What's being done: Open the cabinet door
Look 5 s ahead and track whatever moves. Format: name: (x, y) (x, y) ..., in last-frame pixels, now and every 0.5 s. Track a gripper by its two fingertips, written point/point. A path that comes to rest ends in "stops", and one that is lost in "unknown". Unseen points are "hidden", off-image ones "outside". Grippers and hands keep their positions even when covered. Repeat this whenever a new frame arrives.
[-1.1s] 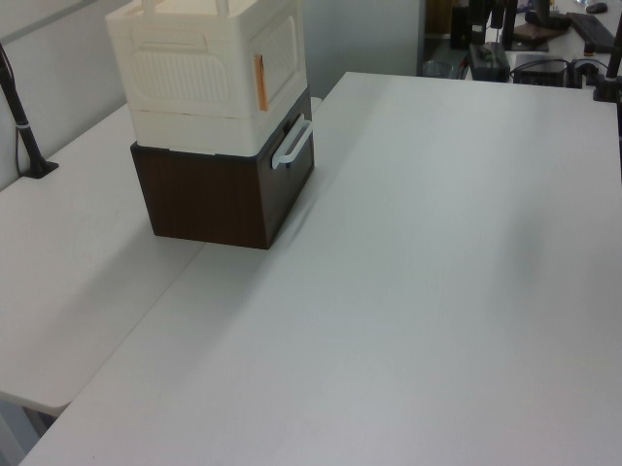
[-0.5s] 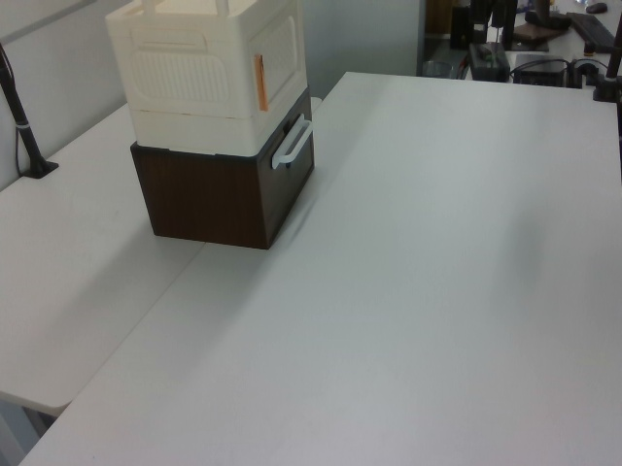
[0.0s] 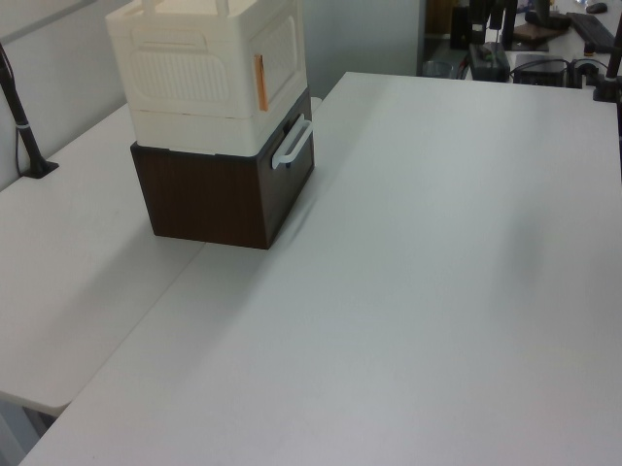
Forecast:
gripper: (497, 30)/(480, 44) (477, 30)/(460, 42) (409, 48)/(395, 60) (357, 46)/(341, 56) (316, 62)/(297, 73) (297, 63)/(281, 76) (279, 74)/(265, 88) (273, 74)/(263, 84) (265, 70)/(256, 79) (263, 72)/(256, 80) (260, 76)/(256, 80)

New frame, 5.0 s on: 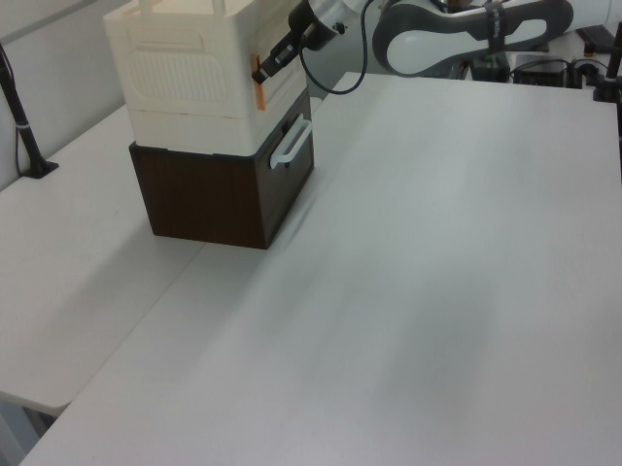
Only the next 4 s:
cream cabinet door with orange handle: (276, 57) (279, 58) (287, 59) (299, 59) (326, 55) (348, 46) (357, 39) (360, 36) (361, 35)
gripper: (260, 76)/(256, 79) (265, 76)/(262, 79) (285, 77)/(282, 81) (306, 76)/(303, 80) (370, 69)/(367, 75) (430, 56)/(423, 74) (480, 36)/(471, 54) (489, 35)/(479, 54) (490, 35)/(480, 53)

